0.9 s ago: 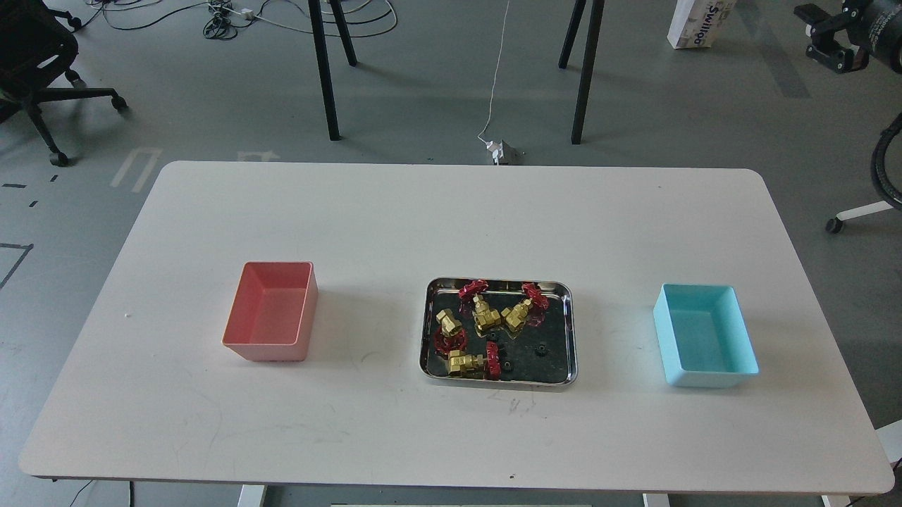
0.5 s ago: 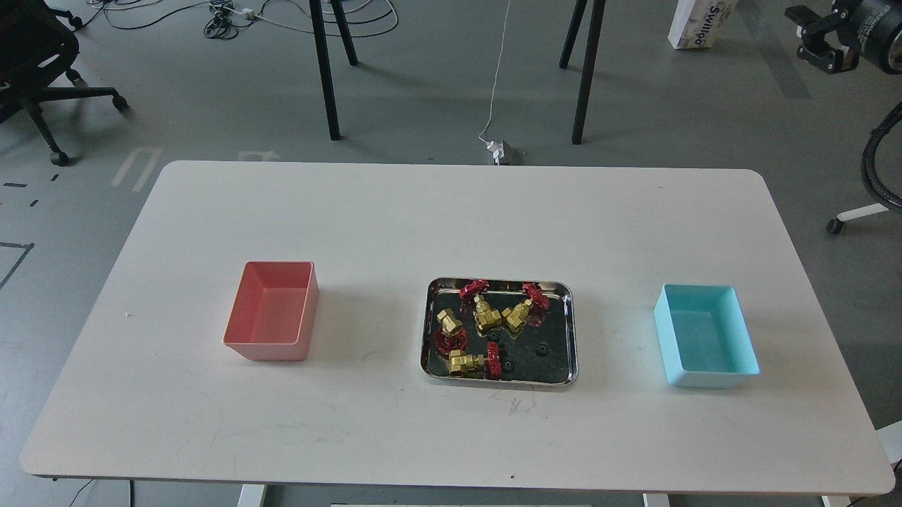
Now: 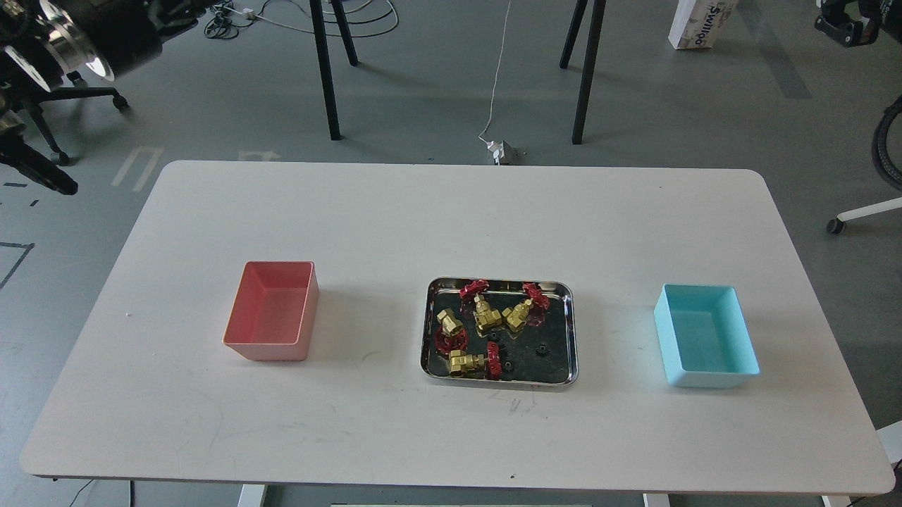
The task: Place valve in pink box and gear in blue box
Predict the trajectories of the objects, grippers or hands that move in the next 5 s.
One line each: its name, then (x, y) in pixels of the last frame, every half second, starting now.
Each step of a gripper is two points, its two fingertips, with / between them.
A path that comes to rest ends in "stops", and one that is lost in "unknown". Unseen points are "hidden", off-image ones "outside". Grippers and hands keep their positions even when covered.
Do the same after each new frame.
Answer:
brass valve with red handwheel: (450, 331) (450, 331) (450, 331) (450, 331) (450, 331) (451, 326) (373, 241) (291, 254) (262, 289) (270, 321) (271, 323)
robot's left gripper: outside/(235, 6) (398, 247)/(366, 199) (468, 311)/(439, 263) (468, 341)/(437, 300) (472, 340)/(446, 308) (456, 321)/(451, 315) (382, 212)/(374, 209) (273, 243)/(265, 240) (266, 285)/(238, 274) (263, 199)/(220, 196) outside
robot's right gripper: outside outside outside outside outside outside outside outside outside outside (538, 186)/(586, 177)

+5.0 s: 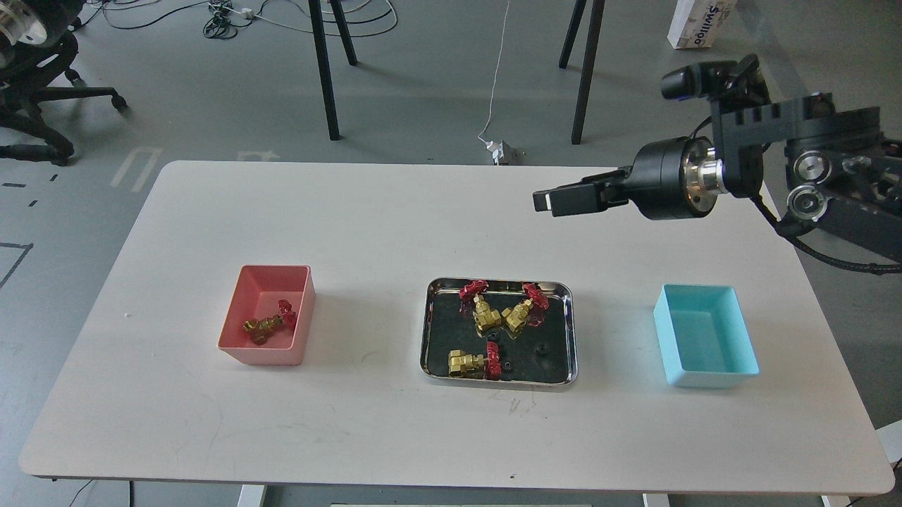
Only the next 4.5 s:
small black gear: (541, 348) (541, 348) (541, 348) hidden hidden hidden (658, 279) (690, 328) (700, 363) (698, 370)
robot's right gripper: (536, 197)/(583, 185) (530, 360)/(563, 320) (526, 374)/(552, 337) (531, 367)/(552, 339) (525, 362)/(537, 346) (524, 356)/(528, 351) (594, 254)/(600, 250) (692, 335)/(709, 327) (666, 238)/(710, 234) outside

